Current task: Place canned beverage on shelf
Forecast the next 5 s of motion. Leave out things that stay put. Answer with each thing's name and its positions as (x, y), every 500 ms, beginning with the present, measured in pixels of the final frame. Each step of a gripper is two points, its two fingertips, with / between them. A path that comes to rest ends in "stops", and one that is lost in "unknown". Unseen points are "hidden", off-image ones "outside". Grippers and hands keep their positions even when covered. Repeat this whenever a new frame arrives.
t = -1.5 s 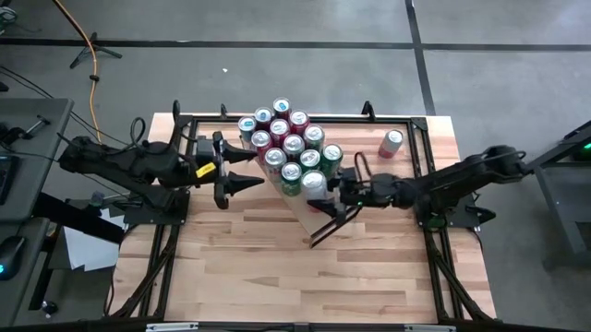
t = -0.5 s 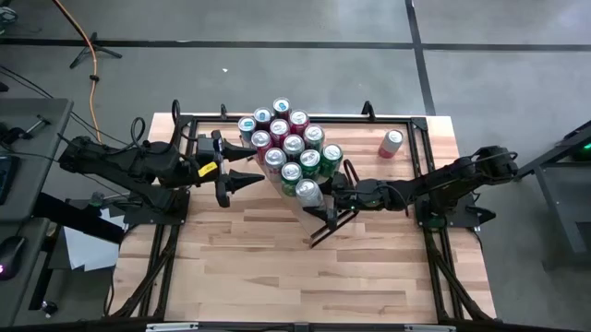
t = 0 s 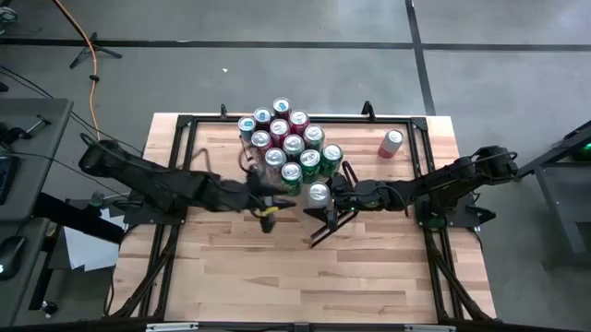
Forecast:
robot's left gripper: (289, 191)/(291, 196) (293, 192)/(293, 192) (273, 172)/(273, 172) (270, 168)/(270, 168) (269, 167)/(269, 167) (263, 164)/(263, 164) (263, 164)/(263, 164) (263, 163)/(263, 163) (261, 161)/(261, 161) (261, 162)/(261, 162) (253, 173)/(253, 173)
robot's right gripper: (304, 209)/(307, 191) (306, 210)/(309, 192) (309, 208)/(311, 189) (309, 208)/(311, 189) (315, 210)/(316, 186) (341, 199)/(341, 179) (349, 202)/(345, 186) (338, 201)/(338, 200) (328, 201)/(328, 201) (323, 192)/(323, 192) (335, 183)/(335, 183)

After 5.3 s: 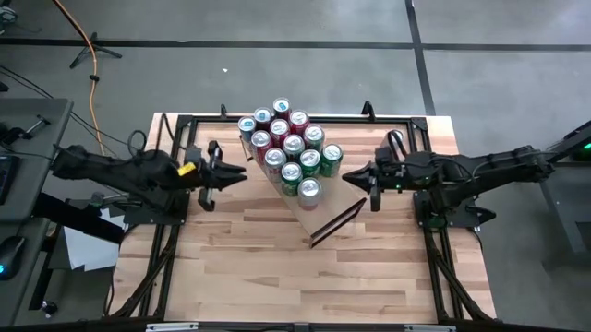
silver and pink can: (391, 144) (391, 144) hidden (391, 144) (391, 144) (391, 144) (387, 144) (388, 122) (380, 95) (315, 146) (278, 178)
robot's left gripper: (247, 171)/(247, 171) (229, 161)/(229, 161) (229, 161)/(229, 161) (230, 162)/(230, 162) (231, 162)/(231, 162) (232, 164)/(232, 164) (232, 162)/(232, 162) (232, 155)/(232, 155) (233, 140)/(232, 151) (251, 150)/(239, 158) (257, 170)/(247, 172)
robot's right gripper: (343, 177)/(343, 177) (343, 177)/(343, 177) (343, 160)/(344, 159) (365, 123)/(383, 115) (381, 126)/(403, 126) (381, 141)/(403, 138) (377, 144)/(394, 140) (383, 131)/(399, 127) (388, 94)/(400, 89) (325, 144)/(322, 121) (285, 190)/(281, 162)

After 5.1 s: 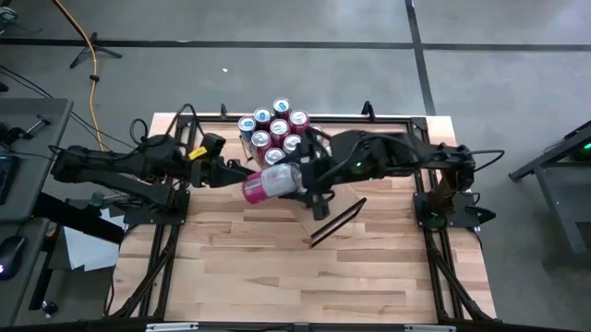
silver and pink can: (272, 183) (268, 190) (262, 195) (254, 197) (243, 170) (236, 144) (233, 133) (233, 131) (232, 128) (233, 131) (238, 138)
robot's left gripper: (259, 176)/(249, 177) (262, 198)/(251, 199) (271, 207)/(261, 209) (264, 209)/(257, 214) (246, 164)/(245, 175) (228, 130)/(239, 142) (233, 122)/(248, 136) (231, 122)/(244, 136) (225, 118)/(238, 132) (225, 122)/(237, 137) (230, 126)/(239, 143)
robot's right gripper: (282, 192)/(278, 165) (276, 193)/(271, 165) (273, 208)/(265, 182) (277, 211)/(268, 176) (290, 196)/(287, 166) (265, 164)/(266, 134) (253, 140)/(258, 113) (251, 132)/(257, 104) (256, 126)/(262, 99) (260, 129)/(266, 101) (253, 145)/(254, 117)

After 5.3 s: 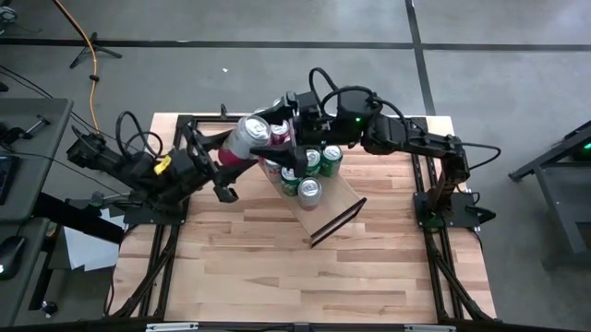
silver and pink can: (244, 142) (248, 141) (252, 140) (288, 156) (332, 176) (352, 189) (353, 187) (349, 186) (346, 186) (342, 186) (339, 185)
robot's left gripper: (237, 129)/(248, 146) (244, 131)/(253, 148) (243, 129)/(253, 149) (221, 134)/(231, 160) (247, 167)/(247, 190) (252, 168)/(252, 189) (269, 169)/(266, 189) (259, 162)/(253, 179) stops
robot's right gripper: (255, 150)/(252, 122) (248, 152)/(247, 124) (248, 148)/(248, 127) (284, 150)/(283, 128) (326, 190)/(327, 169) (351, 200)/(355, 182) (344, 191)/(349, 175) (340, 190)/(345, 174) (337, 191)/(343, 175) (334, 189)/(341, 173) (324, 187)/(332, 170)

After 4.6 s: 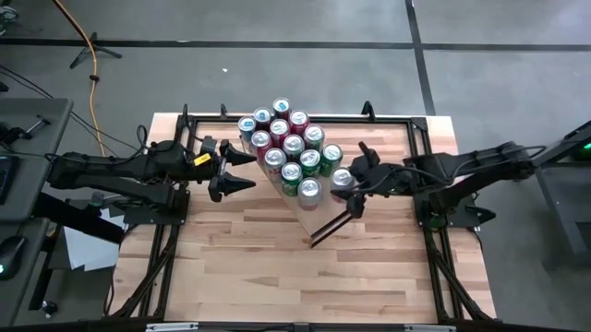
silver and pink can: (342, 185) (338, 185) (335, 185) (332, 184) stops
robot's right gripper: (332, 190)/(339, 174) (322, 186)/(330, 170) (322, 189)/(329, 173) (322, 192)/(330, 173) (324, 193)/(333, 174) (323, 193)/(332, 173) (333, 196)/(340, 171) (348, 204)/(356, 181) (349, 193)/(351, 187) (343, 190)/(343, 190) (339, 189)/(339, 189)

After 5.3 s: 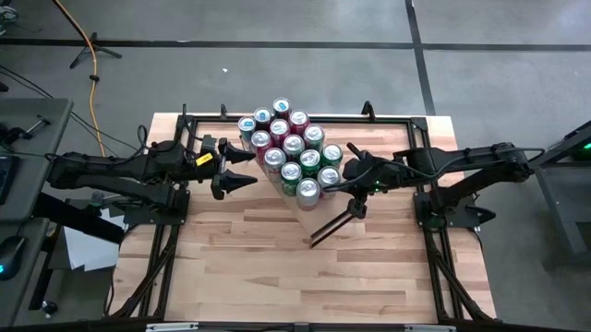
robot's left gripper: (257, 156)/(256, 174) (250, 141)/(249, 156) (234, 162)/(234, 163) (223, 168)/(223, 168) (231, 175)/(231, 175) stops
robot's right gripper: (338, 188)/(338, 188) (353, 184)/(353, 184) (356, 179)/(356, 179) (358, 178)/(358, 178) (383, 186)/(383, 186) (386, 187)/(386, 187) (383, 190)/(383, 190) (377, 184)/(377, 184) (374, 183)/(374, 183) stops

